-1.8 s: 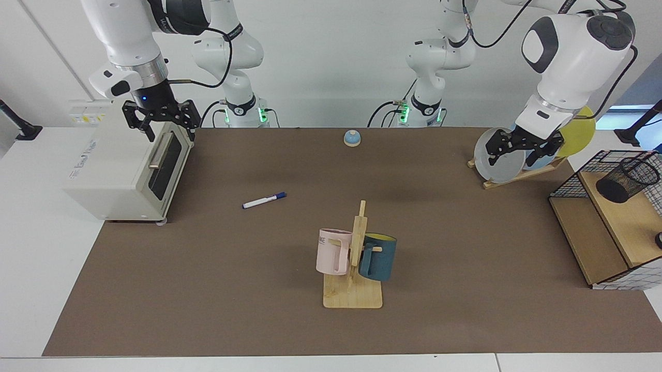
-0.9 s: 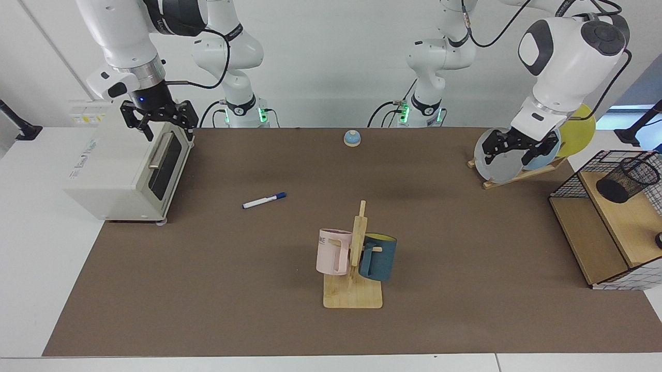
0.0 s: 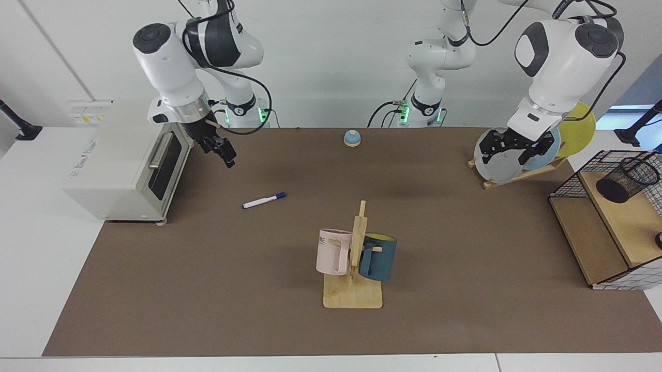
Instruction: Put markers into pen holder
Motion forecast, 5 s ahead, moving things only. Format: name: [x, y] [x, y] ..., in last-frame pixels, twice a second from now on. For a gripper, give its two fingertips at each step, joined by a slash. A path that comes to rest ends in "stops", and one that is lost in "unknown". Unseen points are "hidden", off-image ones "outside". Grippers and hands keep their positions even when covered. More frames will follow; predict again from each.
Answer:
white marker with blue cap: [264, 200] [264, 200] [264, 200] [264, 200] [264, 200] [266, 197] [282, 185] [313, 170] [380, 123] [383, 118] [400, 125]
robot's left gripper: [486, 162]/[520, 163] [487, 170]/[520, 170] [484, 171]/[517, 172] [484, 171]/[516, 172] [483, 171]/[516, 172] [483, 171]/[516, 172] [483, 168]/[517, 176] [487, 163]/[519, 181] [471, 152]/[494, 176] [459, 129]/[473, 153] [432, 121]/[439, 144]
robot's right gripper: [208, 151]/[230, 165] [236, 174]/[246, 195] [244, 191]/[251, 213] [245, 193]/[252, 214] [247, 195]/[252, 213] [248, 203]/[250, 207] [277, 186]/[279, 190] [330, 160]/[332, 164] [359, 130]/[359, 135] [367, 130]/[367, 135] [387, 133]/[386, 137]

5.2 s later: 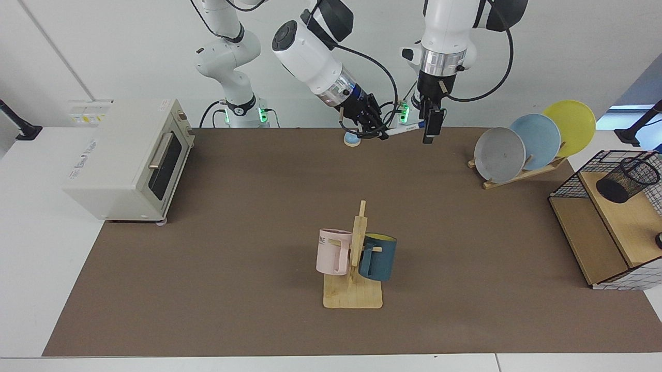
white marker with blue cap: [405, 128] [407, 128] [408, 127] [421, 131] [476, 141] [565, 138] [617, 140] [647, 152] [649, 166] [635, 173] [631, 174]
robot's left gripper: [423, 120]/[428, 143] [411, 126]/[411, 136] [412, 128]/[412, 133] [446, 135]/[448, 139] [521, 138]/[526, 142] [582, 122]/[587, 127] [641, 123]/[648, 127] outside outside [654, 143]/outside [586, 160]/[625, 176]
robot's right gripper: [386, 133]/[386, 138] [386, 133]/[386, 138] [387, 132]/[387, 137] [364, 121]/[368, 142] [285, 124]/[300, 143] [207, 147]/[235, 153] [184, 159]/[220, 158] [169, 146]/[207, 145] stops

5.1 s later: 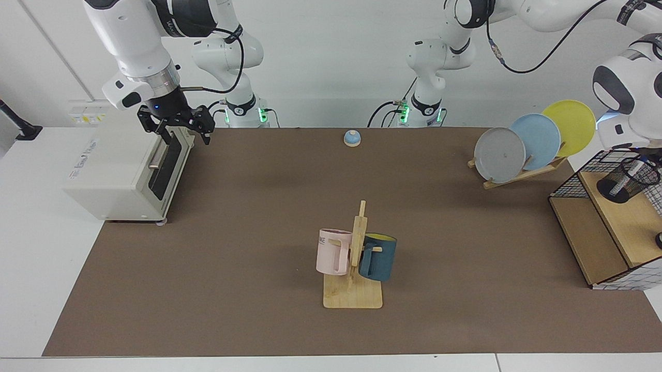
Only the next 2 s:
robot's left gripper: [575, 164]/[613, 179] [522, 180]/[558, 191] [504, 184]/[541, 186] [504, 166]/[541, 165] [496, 152]/[531, 153]

